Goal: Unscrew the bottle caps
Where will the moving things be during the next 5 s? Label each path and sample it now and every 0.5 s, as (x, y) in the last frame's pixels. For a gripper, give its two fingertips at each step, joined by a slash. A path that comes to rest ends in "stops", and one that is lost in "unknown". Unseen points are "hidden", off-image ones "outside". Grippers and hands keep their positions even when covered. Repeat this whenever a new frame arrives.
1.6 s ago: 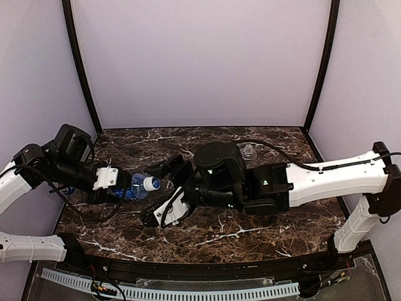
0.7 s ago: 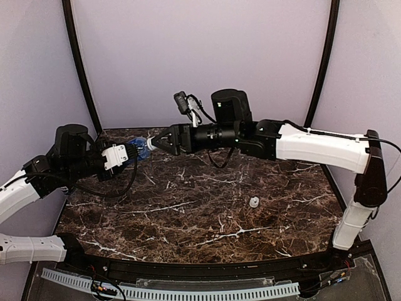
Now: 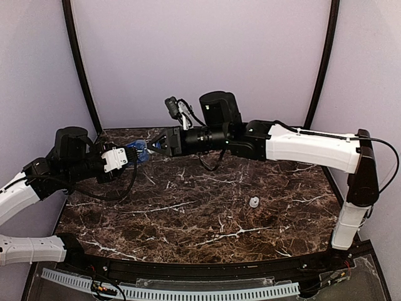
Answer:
water bottle with blue label: (127, 159) (126, 173) (125, 188) (125, 195) (126, 184) (128, 171) (128, 167) (128, 167) (127, 175) (125, 188) (124, 189)
white cap with blue top: (153, 146) (154, 165) (154, 186) (153, 197) (153, 179) (155, 159) (155, 155) (154, 156) (153, 167) (154, 187) (168, 195)
robot's left gripper: (124, 150)/(128, 164) (125, 151)/(128, 165) (131, 188)/(129, 202) (130, 191)/(128, 205) (129, 187)/(128, 201) (129, 162)/(132, 176) (129, 161)/(131, 175) (129, 161)/(131, 175) (129, 167)/(130, 181) (129, 191)/(127, 204) (128, 192)/(125, 205)
robot's right gripper: (148, 146)/(156, 146) (150, 150)/(154, 148) (153, 200)/(151, 189) (155, 201)/(150, 193) (162, 203)/(152, 166) (163, 123)/(183, 111) (152, 153)/(167, 151) (152, 155)/(157, 154) (151, 166)/(155, 160) (155, 202)/(151, 193) (157, 184)/(154, 178)

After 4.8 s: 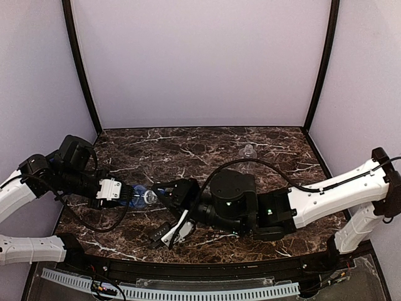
water bottle with blue label: (125, 195) (124, 178) (123, 161) (123, 153) (124, 159) (125, 164) (126, 169) (126, 169) (131, 172) (177, 167) (202, 163)
white cap with blue top: (161, 193) (181, 199) (200, 206) (212, 211) (209, 210) (207, 210) stops
robot's left gripper: (128, 191)/(126, 204) (127, 181)/(127, 194) (121, 149)/(125, 160) (120, 148)/(125, 160) (120, 149)/(125, 160) (128, 162)/(130, 175) (130, 171)/(131, 184) (130, 171)/(131, 184) (127, 160)/(131, 193) (120, 162)/(125, 195) (119, 164)/(124, 197)
robot's right gripper: (158, 194)/(153, 188) (179, 126)/(183, 116) (205, 197)/(210, 193) (206, 210)/(211, 207) (197, 212)/(210, 201) (180, 165)/(188, 144) (145, 159)/(149, 138) (140, 163)/(143, 149) (139, 160)/(141, 152) (185, 138)/(191, 134) (198, 145)/(204, 141)

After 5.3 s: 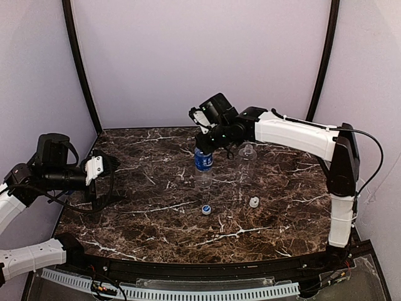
Pepsi bottle: (65, 182) (65, 182) (65, 182) (65, 182) (65, 182) (65, 182) (63, 182) (72, 176) (111, 149) (126, 155) (138, 144)
blue bottle cap: hidden hidden (51, 160) (51, 160) hidden hidden hidden hidden (77, 122) (97, 123) (115, 108)
robot's left gripper: (120, 164)/(124, 197) (105, 144)/(119, 170) (63, 123)/(84, 134) (38, 146)/(61, 150) (50, 162)/(65, 163) (50, 165)/(62, 167) (50, 162)/(61, 164) (59, 158)/(65, 160) (84, 121)/(85, 129) (108, 126)/(107, 134) (109, 114)/(108, 142)
robot's right gripper: (199, 145)/(205, 142) (188, 142)/(207, 130) (185, 124)/(205, 111) (183, 142)/(201, 127) (183, 147)/(202, 131) (183, 148)/(202, 131) (183, 149)/(202, 131) (182, 152)/(198, 132) (143, 175)/(152, 140) (131, 177)/(138, 151) (140, 169)/(145, 156)

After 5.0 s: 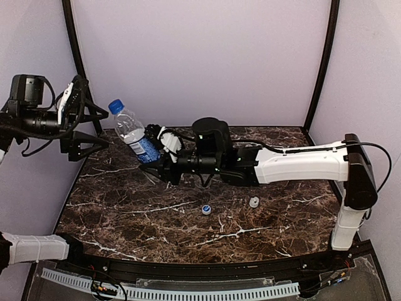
Pepsi bottle: (138, 143) (132, 120) (128, 115) (124, 120) (116, 127) (115, 126) (115, 126) (115, 125) (116, 147) (114, 185) (119, 176)
blue bottle cap: (116, 107) (129, 75) (129, 68) (136, 86) (147, 110) (149, 112) (148, 111) (148, 110) (148, 138) (146, 189) (151, 175)
robot's left gripper: (108, 115)/(108, 144) (132, 118)/(132, 138) (134, 115)/(135, 124) (124, 116)/(129, 127) (115, 112)/(120, 124) (116, 114)/(121, 125) (116, 113)/(120, 124) (116, 113)/(121, 124) (121, 140)/(123, 152) (123, 186)/(120, 196) (125, 178)/(124, 188)
robot's right gripper: (141, 167)/(146, 155) (125, 143)/(132, 133) (118, 142)/(125, 133) (139, 142)/(154, 124) (147, 106)/(165, 100) (143, 111)/(153, 107) (145, 110)/(154, 107) (146, 112)/(151, 110) (146, 140)/(150, 133) (148, 197)/(144, 187) (157, 203)/(148, 169)

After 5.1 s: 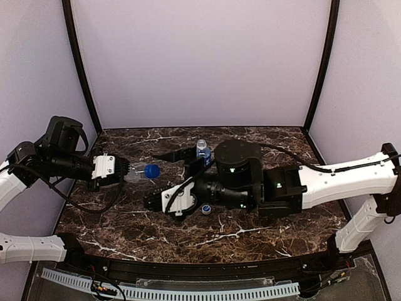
Pepsi bottle: (120, 174) (121, 152) (122, 148) (122, 149) (120, 167) (118, 188) (119, 181) (123, 165) stops
blue bottle cap: (152, 171) (153, 140) (154, 135) (154, 136) (152, 162) (151, 192) (152, 181) (155, 156) (156, 153) stops
robot's left gripper: (127, 170)/(126, 180) (125, 142)/(127, 150) (125, 140)/(127, 147) (125, 140)/(126, 147) (128, 169)/(128, 175) (126, 189)/(125, 195) (127, 186)/(126, 192) (130, 161)/(130, 167) (129, 158)/(130, 163) stops
robot's right gripper: (156, 196)/(154, 155) (147, 125)/(166, 114) (146, 141)/(159, 137) (151, 136)/(157, 134) (151, 172)/(153, 162) (153, 196)/(149, 188) (158, 189)/(147, 159) (161, 163)/(175, 125) (153, 140)/(170, 132) (151, 149)/(158, 147) (151, 151)/(157, 149)

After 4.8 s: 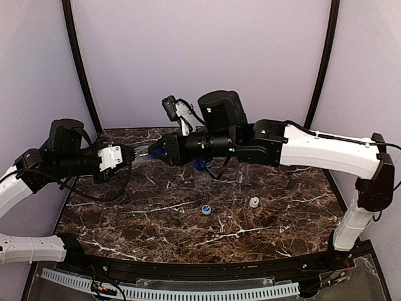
Pepsi bottle: (123, 162) (123, 162) (120, 179) (117, 196) (117, 196) (120, 189) (124, 164) (124, 158) (124, 158) (124, 163) (120, 190)
blue bottle cap: (155, 151) (156, 151) hidden (150, 204) (152, 204) (154, 192) (157, 154) (157, 145) (157, 145) (157, 152) (155, 196)
robot's left gripper: (128, 158)/(129, 163) (128, 157)/(129, 162) (129, 161)/(129, 166) (125, 198)/(123, 203) (125, 198)/(123, 202) (126, 193)/(125, 198) (130, 158)/(130, 162) (128, 152)/(130, 156) (129, 152)/(130, 157) (129, 156)/(130, 161) (130, 194)/(129, 198)
robot's right gripper: (149, 151)/(157, 148) (150, 154)/(160, 151) (151, 158)/(156, 154) (151, 209)/(147, 200) (154, 204)/(148, 201) (160, 198)/(145, 175) (162, 156)/(178, 125) (144, 150)/(165, 139) (151, 146)/(164, 141) (151, 151)/(156, 146) (155, 207)/(152, 197)

